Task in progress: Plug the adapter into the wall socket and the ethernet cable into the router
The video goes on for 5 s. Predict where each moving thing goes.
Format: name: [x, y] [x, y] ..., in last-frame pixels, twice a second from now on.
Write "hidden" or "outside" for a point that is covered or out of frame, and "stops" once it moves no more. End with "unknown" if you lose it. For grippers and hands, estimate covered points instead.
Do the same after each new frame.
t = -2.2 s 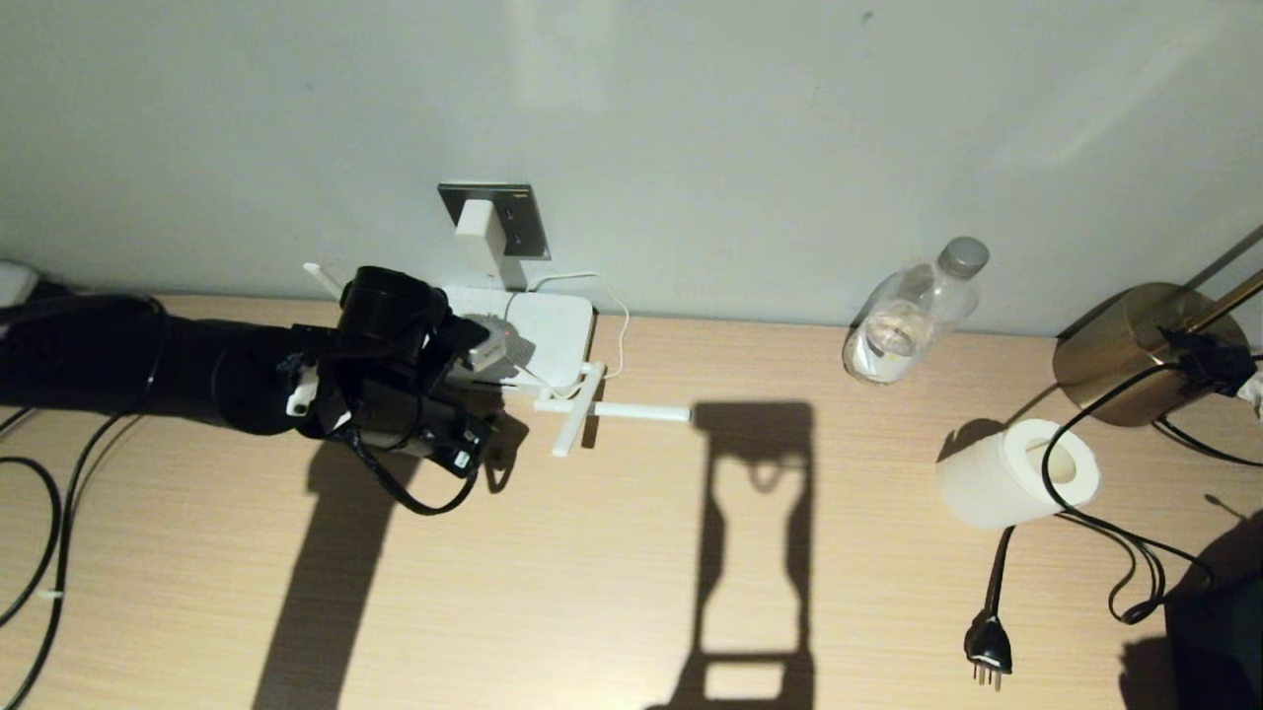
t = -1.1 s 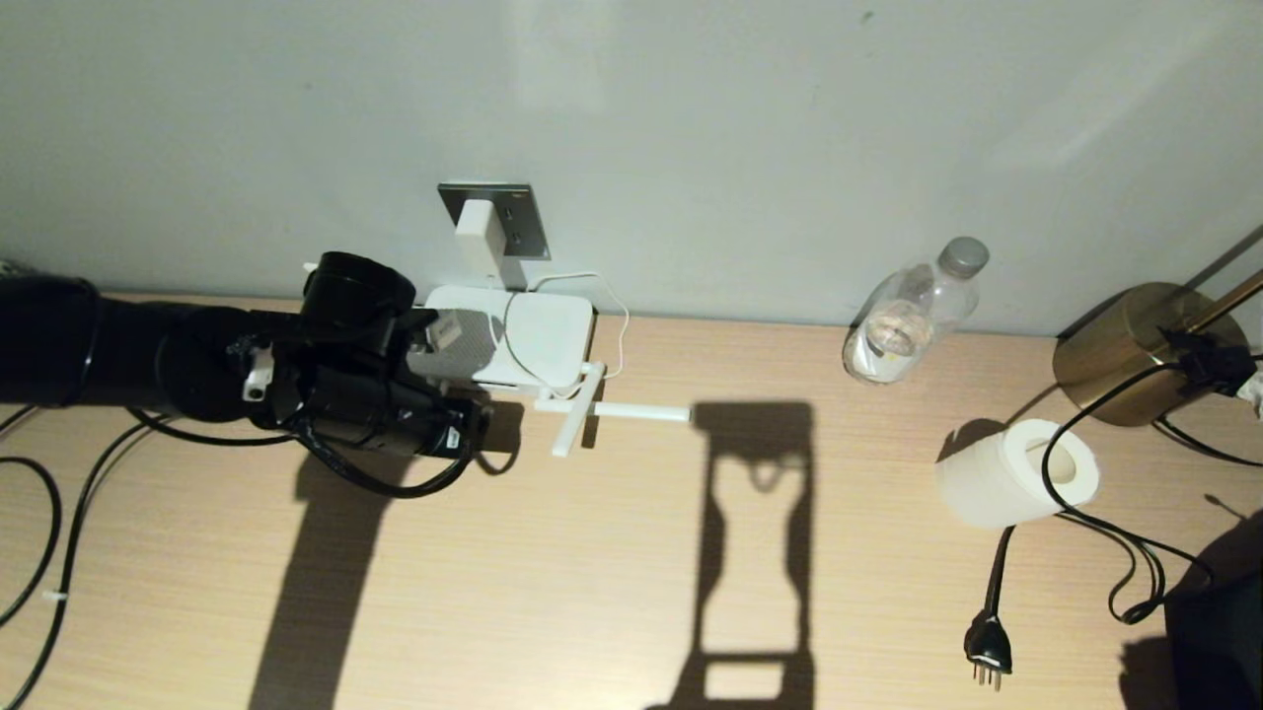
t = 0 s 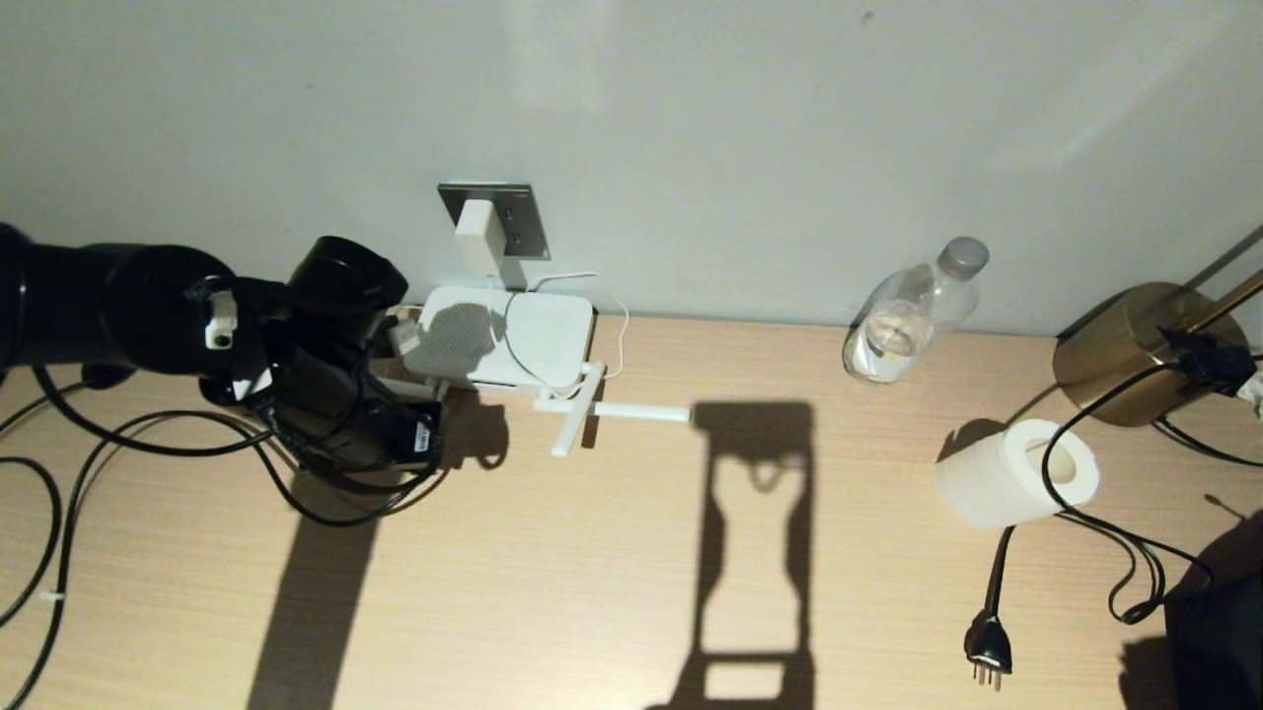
black ethernet cable: [170, 418] [173, 421] [180, 419] [191, 414] stops
robot's left gripper: [407, 465] [411, 475] [434, 465] [455, 427] [449, 421] [451, 416] [454, 412] [457, 407] stops

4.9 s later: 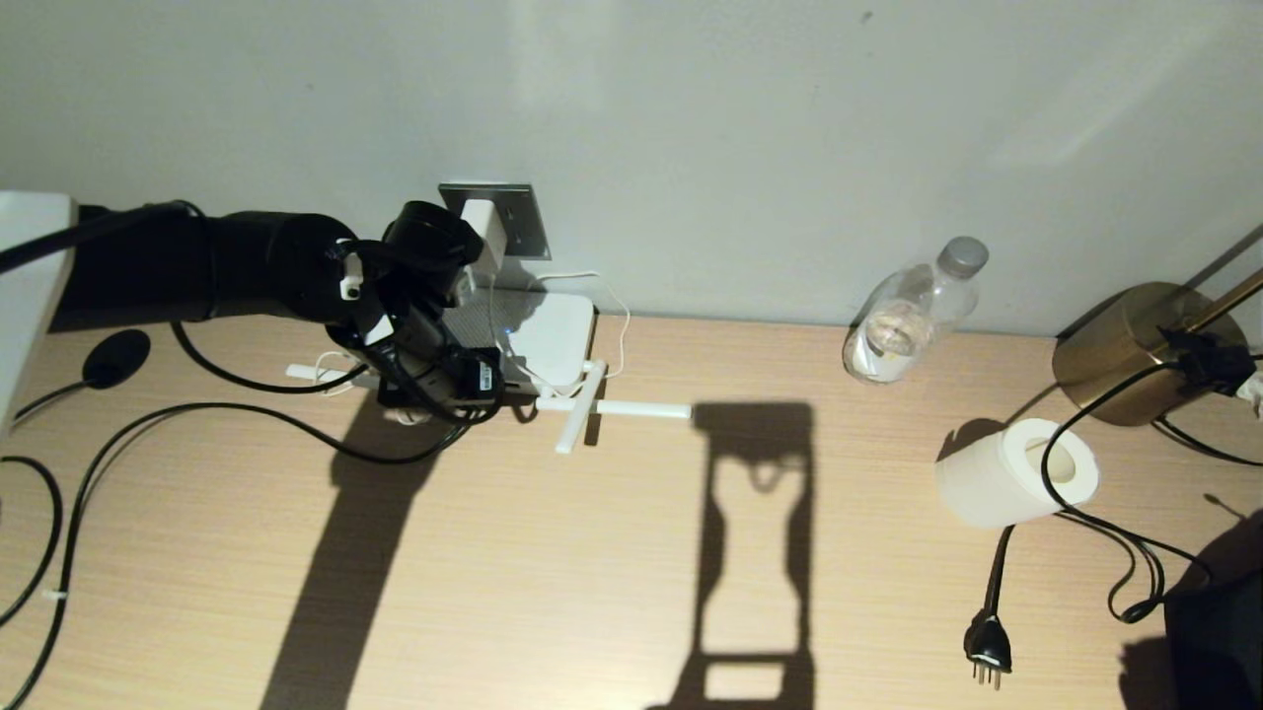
robot's left gripper: [460, 399] [461, 396] [457, 398] [411, 430] [127, 460] outside outside outside outside outside outside

